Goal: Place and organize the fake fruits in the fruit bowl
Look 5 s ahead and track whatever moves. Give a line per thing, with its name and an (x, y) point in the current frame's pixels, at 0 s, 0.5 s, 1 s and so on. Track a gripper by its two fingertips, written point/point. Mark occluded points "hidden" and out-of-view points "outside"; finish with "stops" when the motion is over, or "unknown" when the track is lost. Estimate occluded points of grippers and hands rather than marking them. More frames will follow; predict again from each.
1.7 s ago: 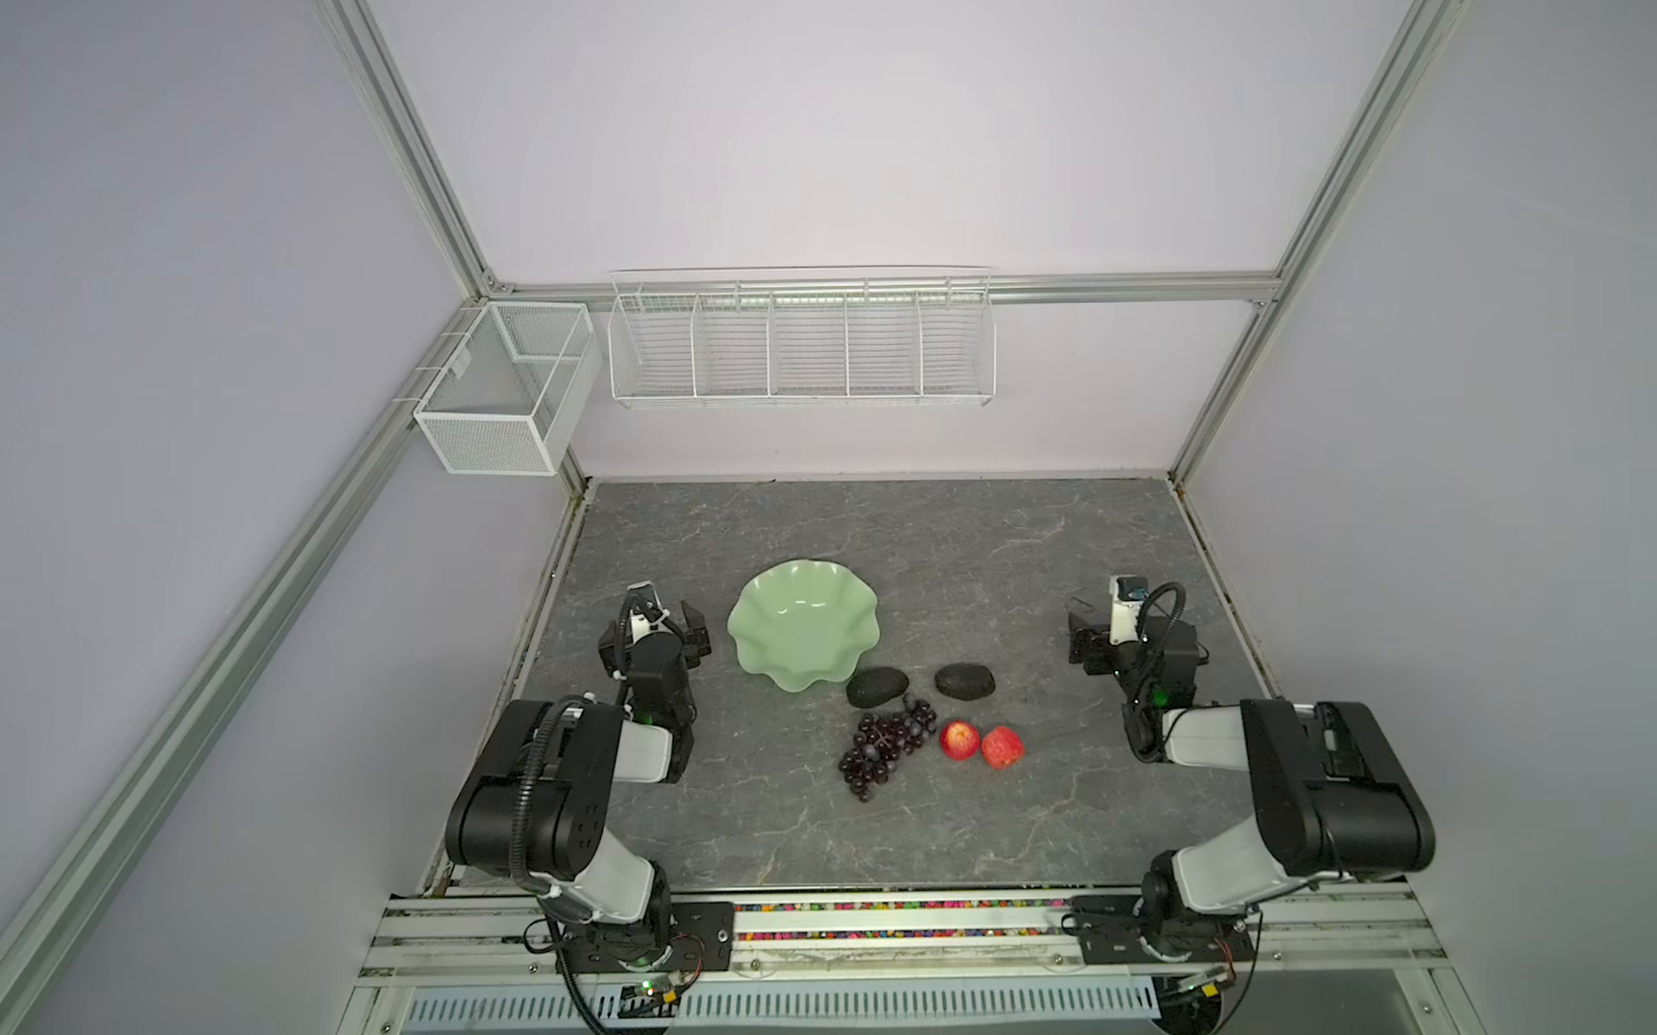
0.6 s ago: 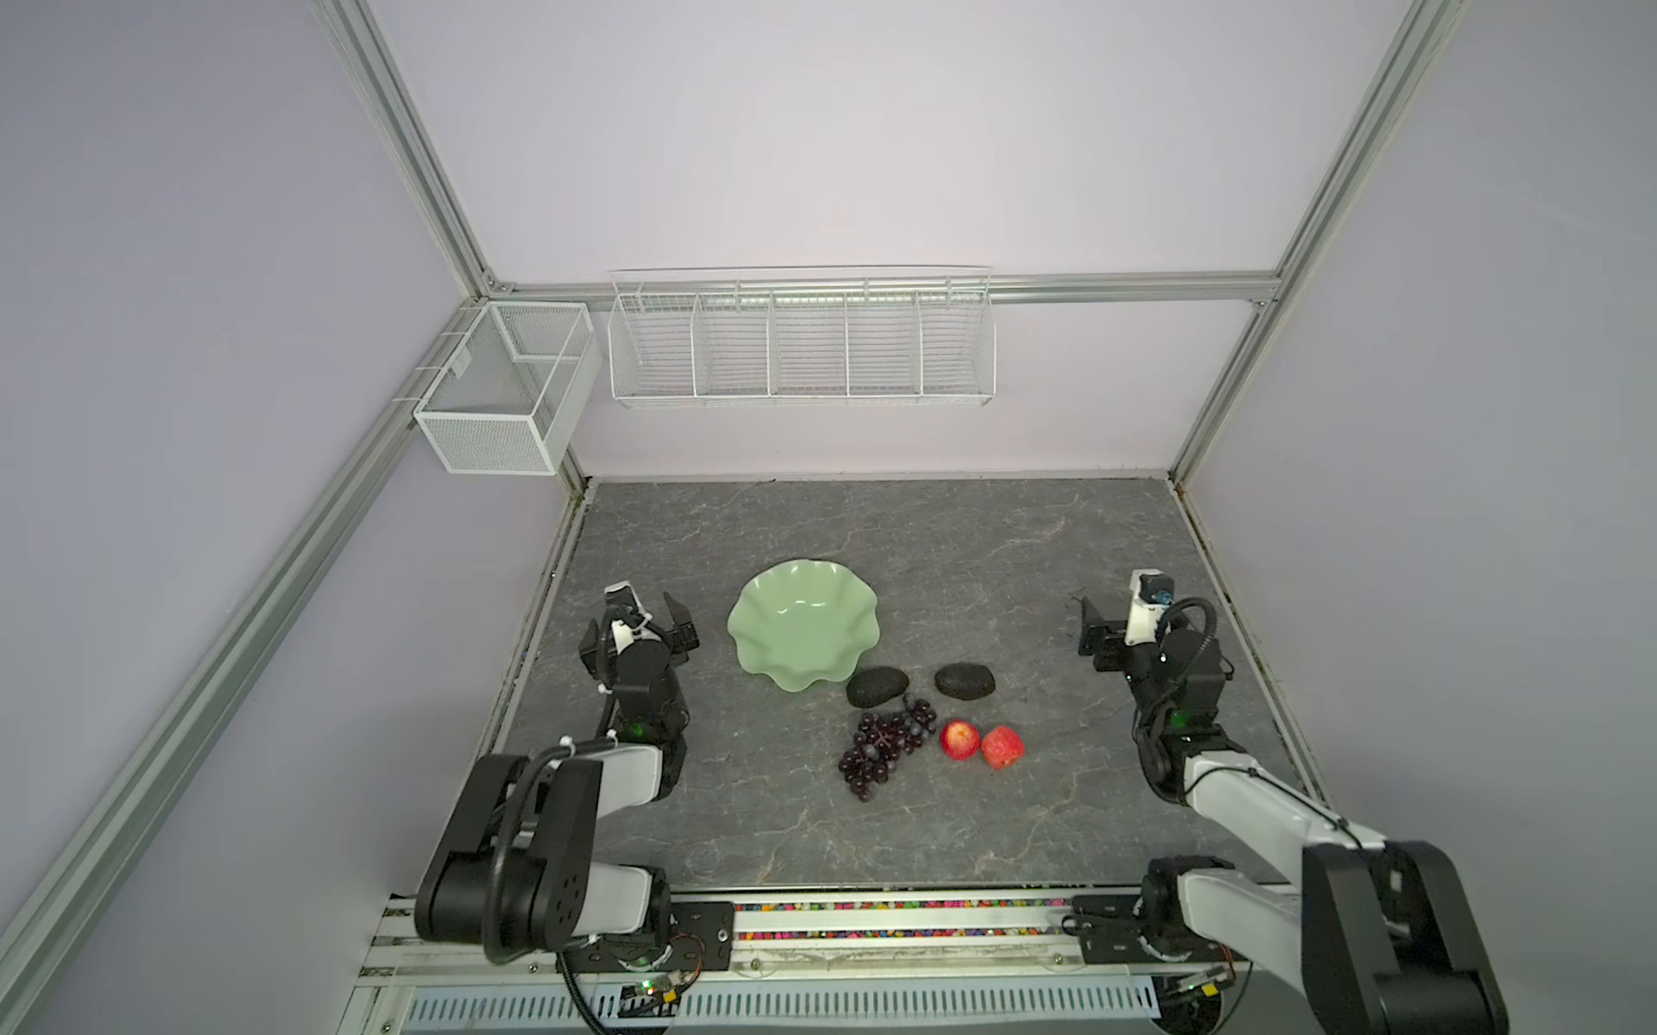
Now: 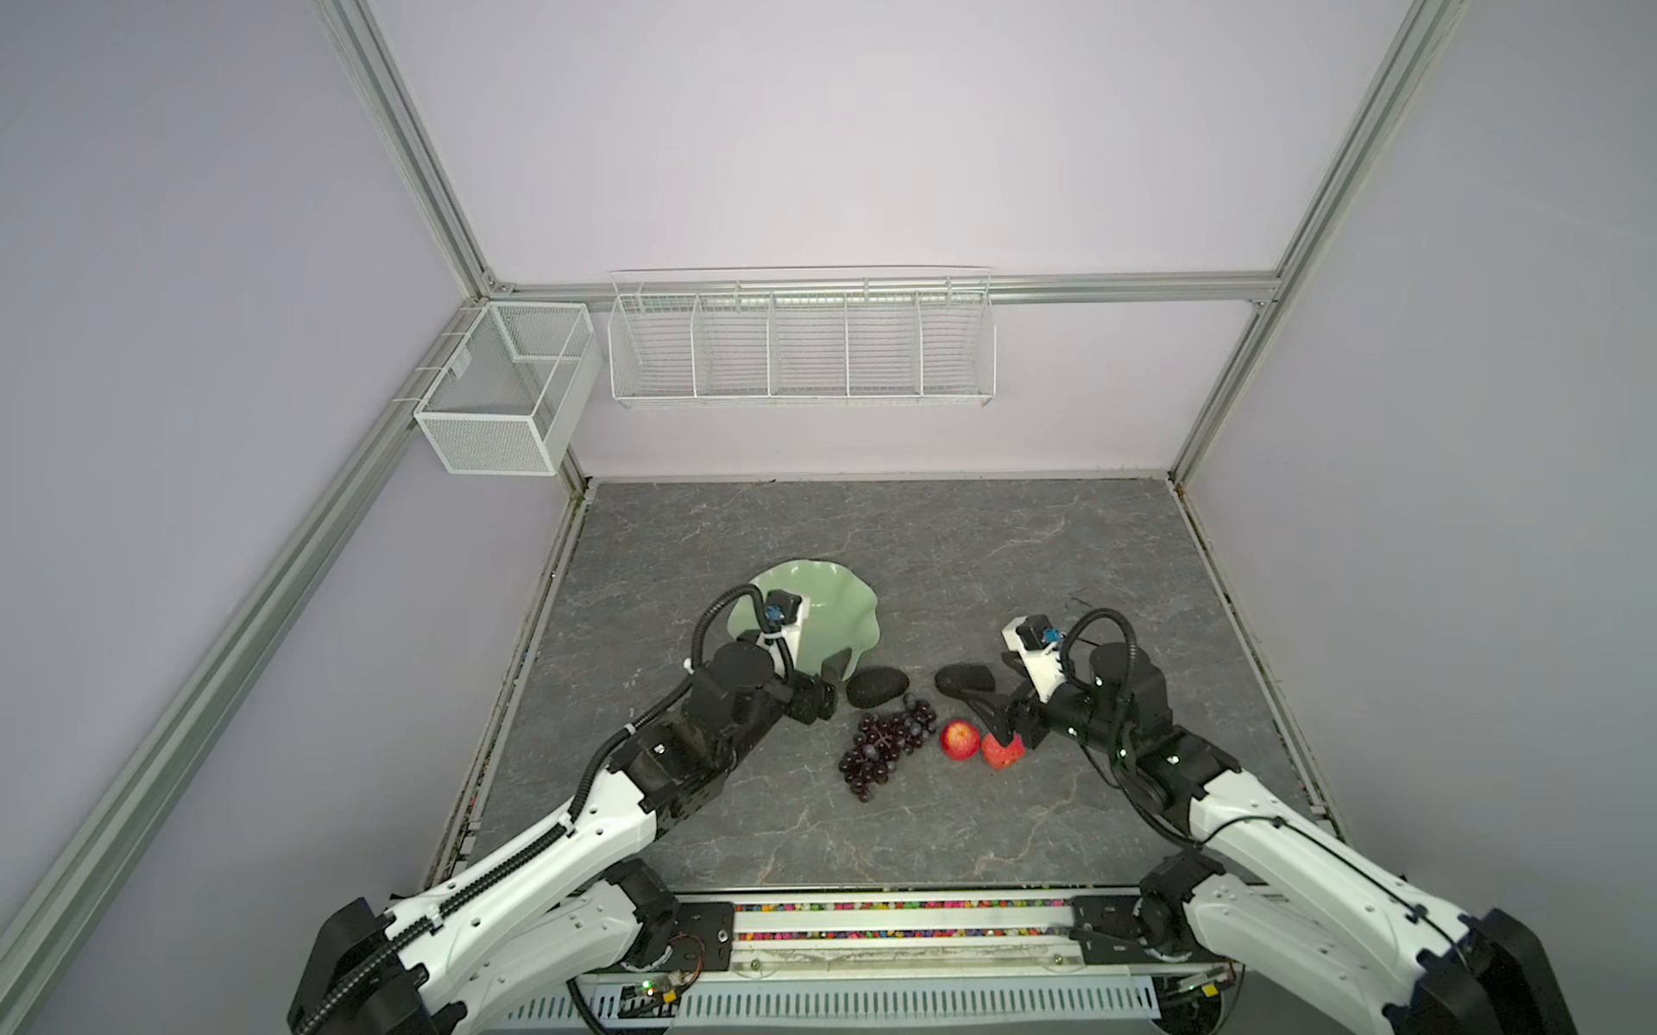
dark purple grape bunch: (886, 745) (886, 745) (888, 744) (893, 743) (881, 701) (837, 634) (819, 618) (824, 631) (830, 631) stops
robot's left gripper: (789, 630)/(845, 650) (835, 719)/(883, 753) (853, 732)/(897, 763) (878, 736)/(894, 747) (885, 705)/(890, 709) (819, 582)/(822, 582) (805, 604)/(813, 605) (801, 604)/(834, 611) (809, 614)/(844, 615) stops
robot's right gripper: (964, 694)/(1002, 658) (960, 714)/(989, 668) (959, 716)/(987, 670) (960, 715)/(989, 668) (966, 706)/(999, 662) (965, 704)/(999, 660) (964, 704)/(998, 661) (964, 704)/(998, 661) (963, 703)/(998, 661) (956, 698)/(991, 661) (866, 596)/(905, 569)

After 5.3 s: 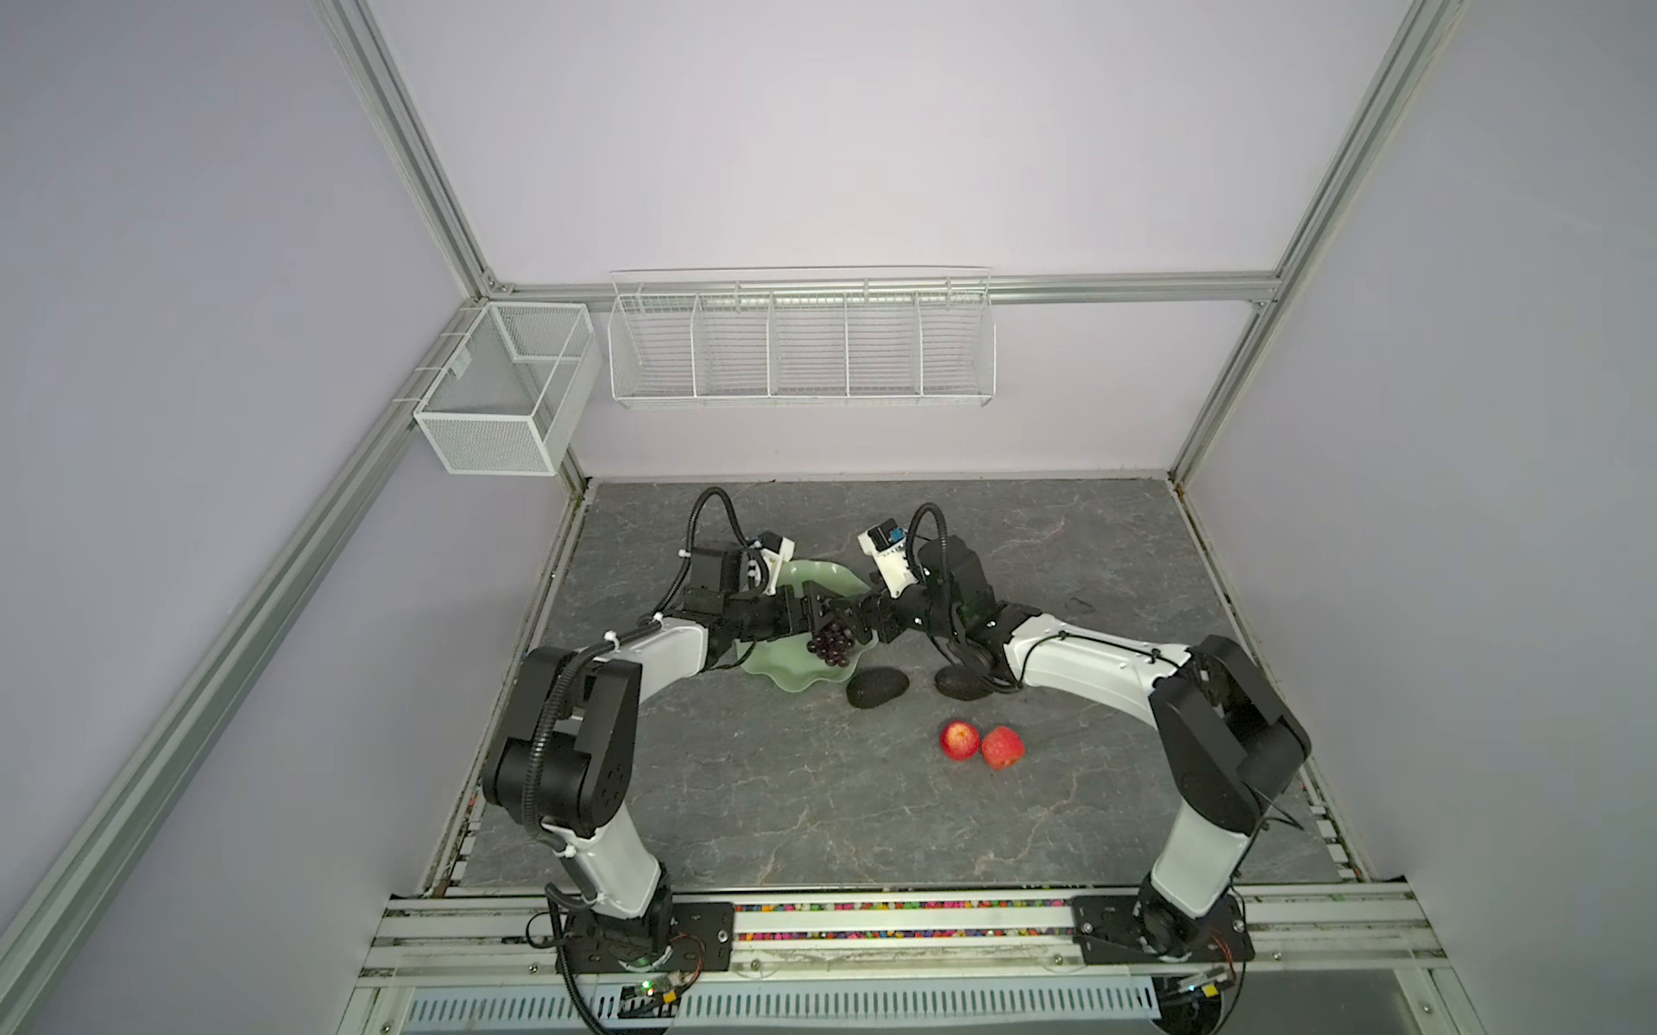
dark avocado: (878, 686) (878, 686) (878, 686) (878, 686) (878, 686) (878, 688) (889, 679) (876, 648) (821, 632) (766, 616) (766, 616)
robot's left gripper: (813, 614)/(846, 604) (803, 607)/(838, 598) (828, 594)/(876, 611) (880, 633)/(903, 681) (887, 655)/(894, 704) (883, 668)/(888, 711) (899, 687)/(903, 712) (855, 596)/(871, 619) (764, 595)/(788, 606) (753, 601)/(781, 610) (748, 597)/(785, 607)
robot's right gripper: (832, 603)/(871, 577) (826, 595)/(867, 569) (924, 610)/(971, 582) (980, 708)/(1022, 678) (991, 713)/(1033, 679) (989, 714)/(1031, 682) (990, 714)/(1032, 682) (968, 662)/(1008, 630) (932, 678)/(963, 640) stops

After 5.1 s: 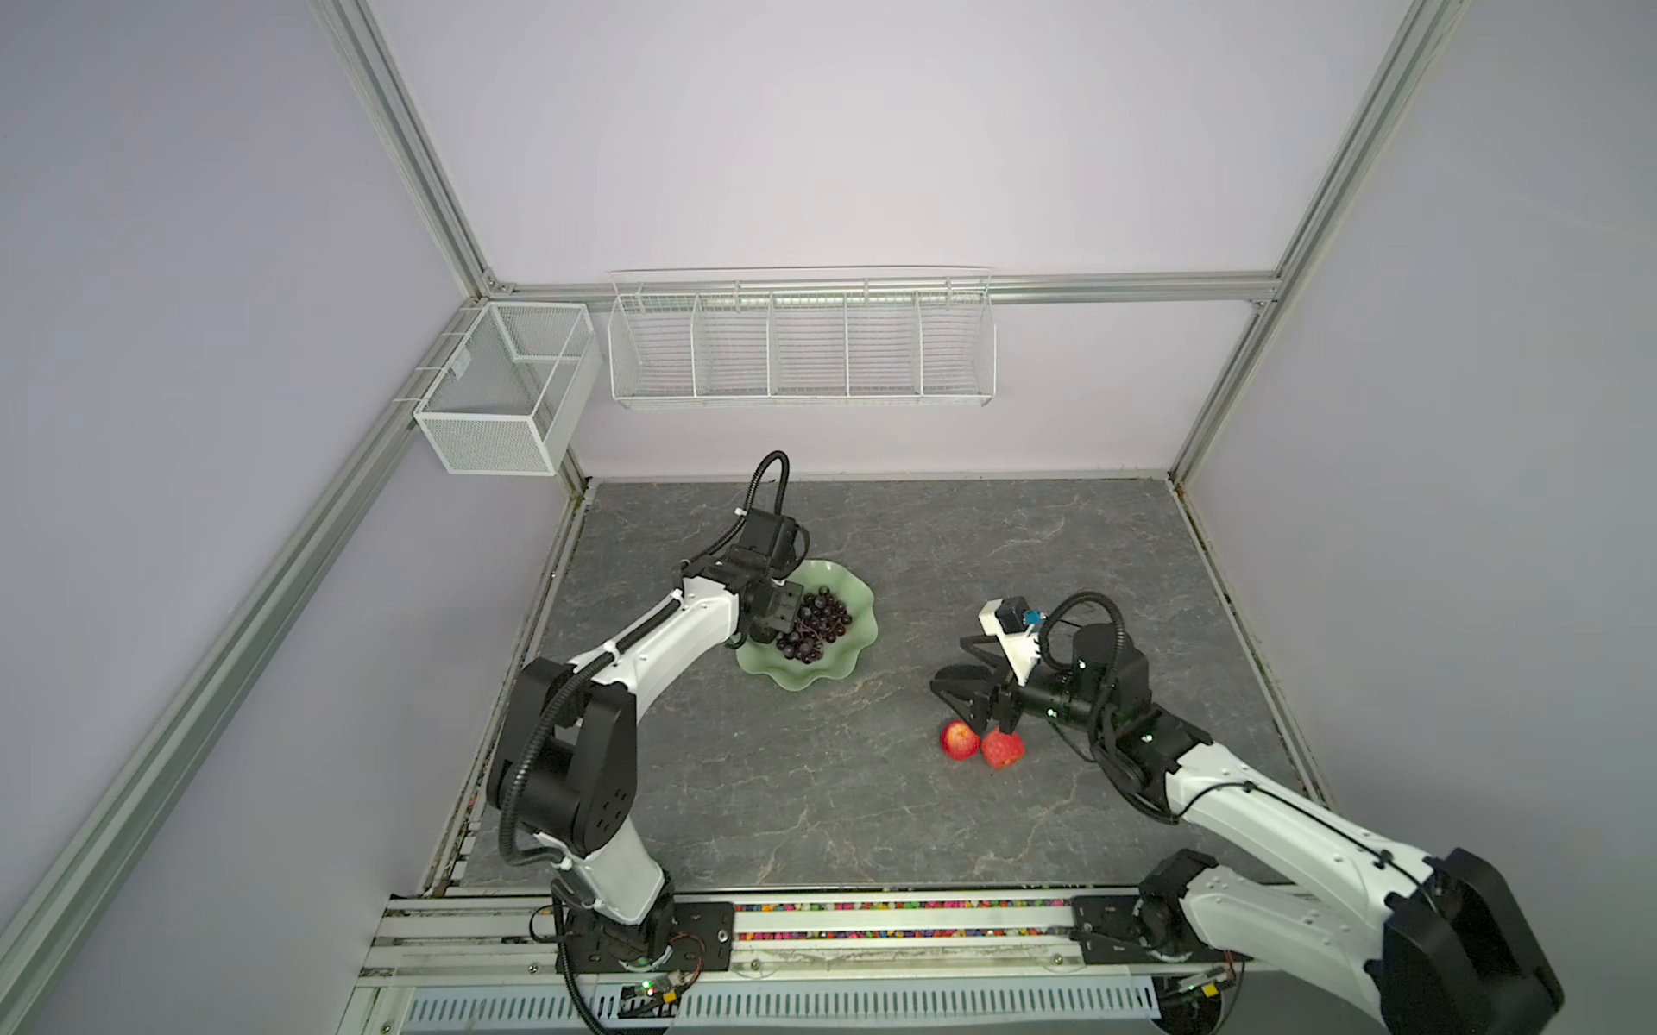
dark avocado: (963, 681) (963, 681) (963, 681) (963, 681) (966, 682) (961, 666) (924, 607) (882, 619) (846, 629) stops
robot's left gripper: (751, 595)/(788, 606) (914, 635)/(938, 673) (949, 656)/(960, 699) (963, 652)/(974, 694) (971, 665)/(981, 701) (973, 662)/(982, 686) (911, 578)/(929, 597) (835, 596)/(859, 608) (833, 611)/(859, 624) (827, 602)/(865, 622) (900, 696)/(926, 733)
robot's right gripper: (931, 684)/(960, 644) (995, 650)/(1034, 630) (1000, 669)/(1040, 651) (1005, 678)/(1044, 660) (1005, 678)/(1045, 659) (1004, 679)/(1044, 660) (996, 685)/(1031, 661) (978, 698)/(1011, 667) (954, 719)/(982, 681) (951, 718)/(979, 678) (973, 700)/(1006, 664)

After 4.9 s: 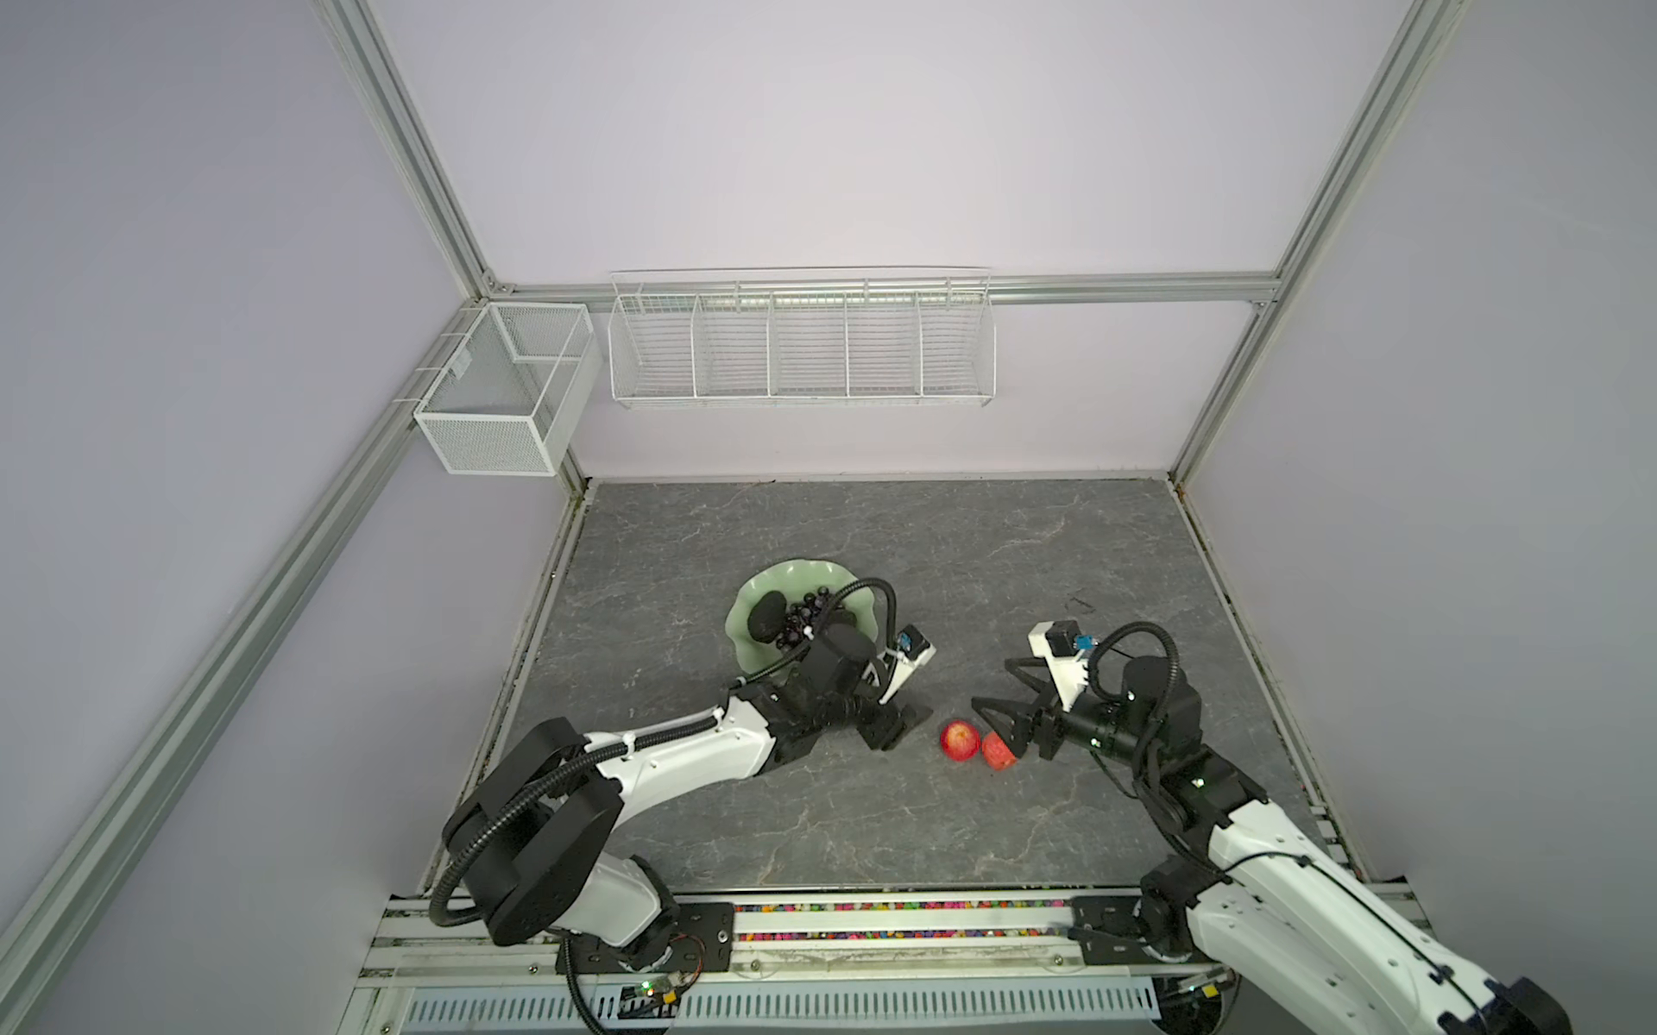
red-yellow apple: (958, 740) (958, 740) (958, 740) (949, 718) (935, 691) (808, 577) hidden hidden hidden hidden (798, 585)
robot's left gripper: (899, 675)/(927, 711) (930, 721)/(949, 763) (947, 723)/(966, 764) (955, 720)/(973, 755) (929, 678)/(947, 703) (795, 575)/(824, 584) (779, 567)/(807, 571) (777, 577)/(811, 581) (772, 579)/(814, 584) (894, 631)/(926, 665) (970, 715)/(991, 759)
robot's right gripper: (973, 701)/(1005, 664) (973, 700)/(1006, 665) (974, 700)/(1007, 665) (973, 714)/(1001, 676) (969, 718)/(995, 679) (921, 747)/(942, 702) (919, 734)/(944, 688) (920, 720)/(948, 675) (923, 714)/(953, 670) (984, 687)/(1027, 660) (1014, 727)/(1056, 698)

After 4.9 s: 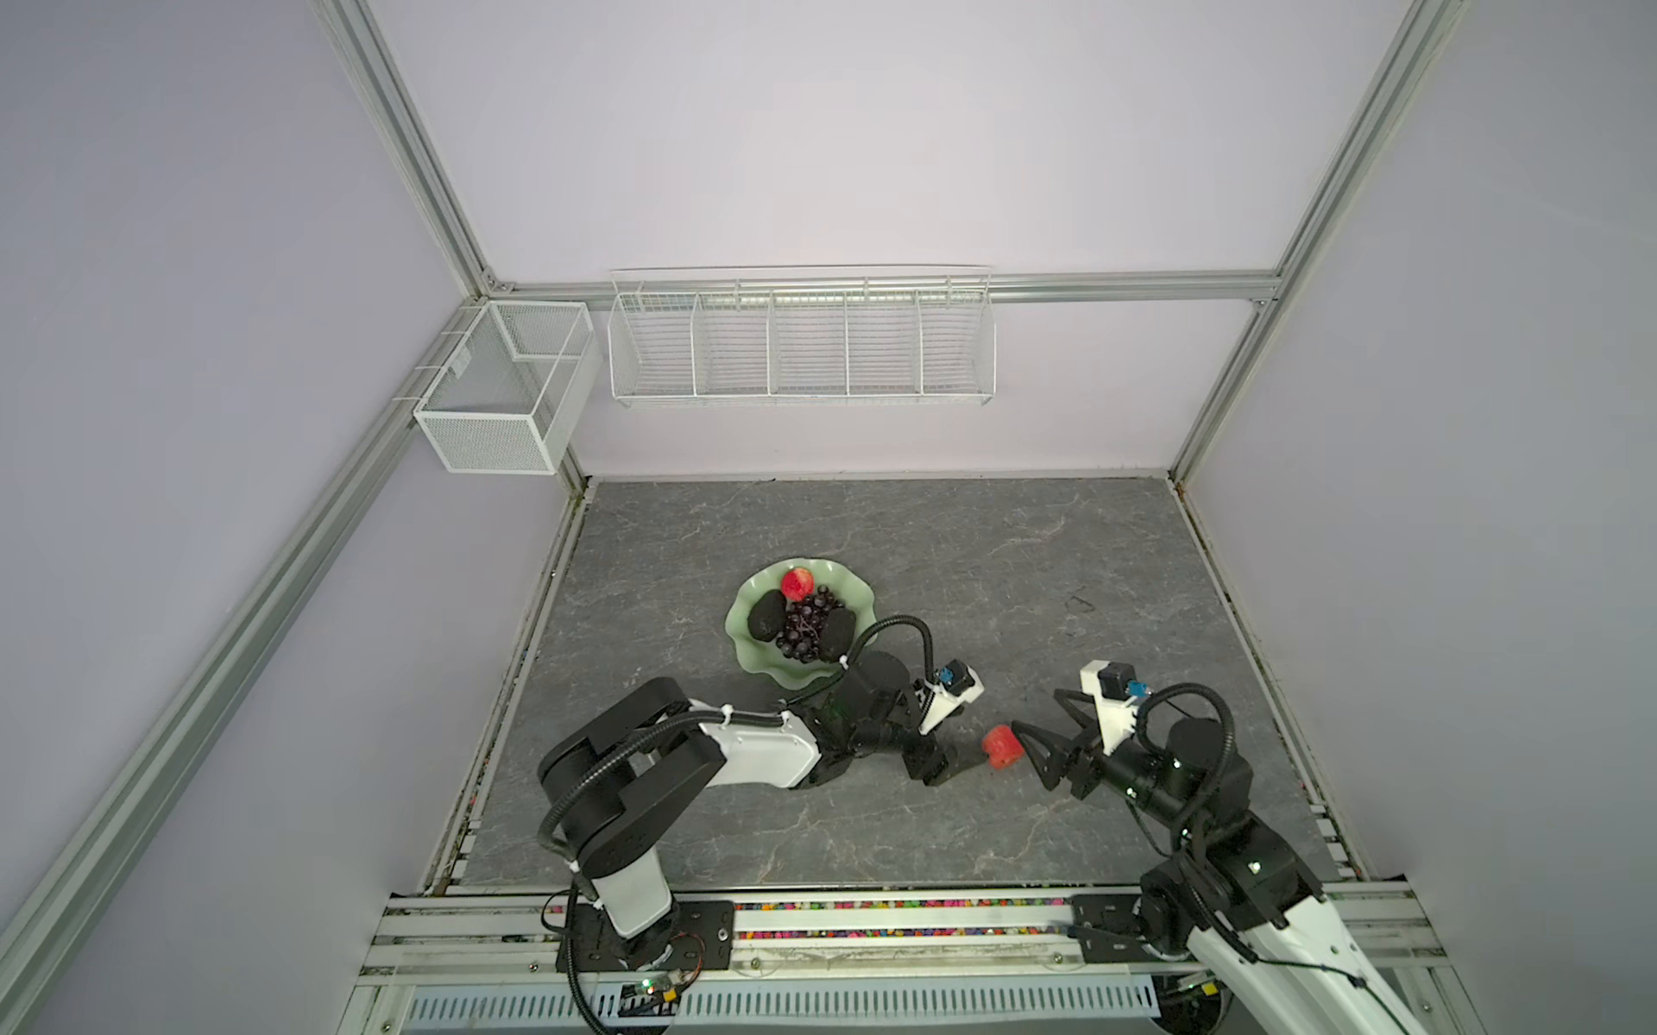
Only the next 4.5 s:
red apple: (1002, 745) (1002, 745) (1002, 745) (965, 718) (822, 607) hidden hidden hidden (764, 649) (764, 649)
robot's left gripper: (963, 713)/(984, 757) (991, 715)/(1012, 760) (999, 732)/(1019, 773) (983, 711)/(997, 735) (823, 586)/(850, 597) (758, 638)/(784, 642) (762, 631)/(803, 636) (741, 611)/(806, 620) (608, 638)/(675, 620) (605, 630)/(670, 610)
robot's right gripper: (1013, 725)/(1055, 695) (1013, 731)/(1053, 701) (1013, 732)/(1054, 701) (1014, 732)/(1055, 701) (977, 692)/(1015, 668) (932, 679)/(965, 645) (930, 692)/(961, 655) (967, 665)/(1008, 637) (1083, 637)/(1144, 640) (1078, 615)/(1135, 616)

